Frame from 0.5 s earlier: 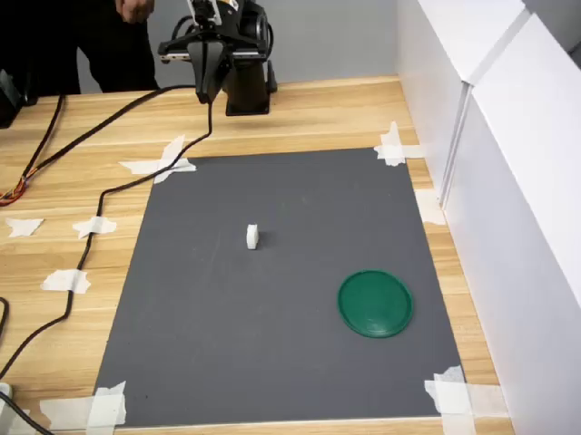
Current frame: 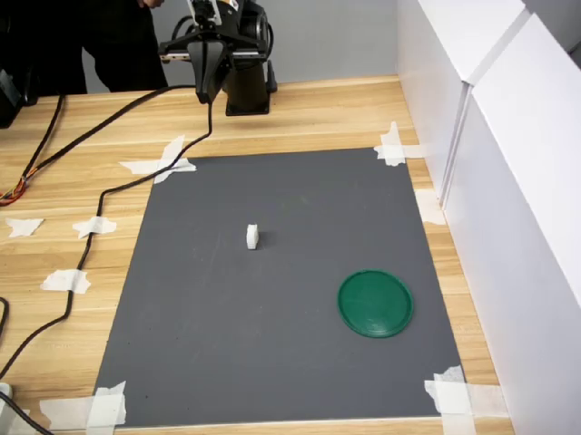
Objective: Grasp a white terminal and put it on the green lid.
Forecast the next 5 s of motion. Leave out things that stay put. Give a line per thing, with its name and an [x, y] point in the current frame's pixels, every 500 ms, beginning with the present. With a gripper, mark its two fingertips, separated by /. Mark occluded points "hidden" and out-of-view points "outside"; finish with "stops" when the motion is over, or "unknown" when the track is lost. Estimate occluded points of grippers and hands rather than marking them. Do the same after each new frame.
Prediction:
gripper: [208, 101]/[208, 101] [208, 101]/[208, 101] [213, 118]/[213, 118] [220, 116]/[220, 116] [222, 137]/[222, 137] [245, 161]/[216, 168] [261, 180]/[204, 195] [264, 214]/[210, 227] [278, 227]/[227, 242] [279, 231]/[229, 245] [276, 232]/[230, 246]

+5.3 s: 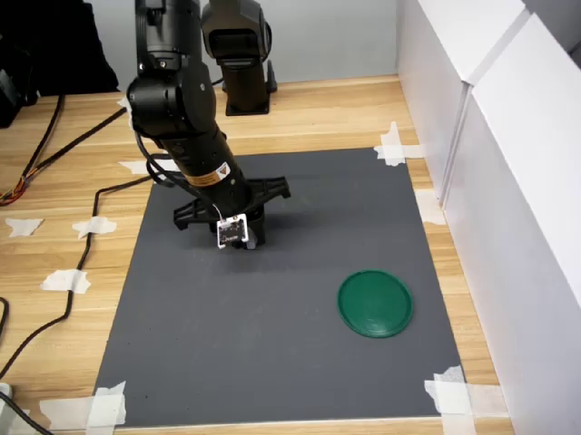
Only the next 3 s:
white terminal: [251, 237] [255, 237] [361, 265] [372, 293] stops
gripper: [264, 236]/[244, 242] [263, 239]/[255, 241] [353, 263]/[345, 268] [377, 292]/[367, 299] [384, 272]/[340, 303] [209, 180]/[208, 180] [192, 89]/[192, 89]

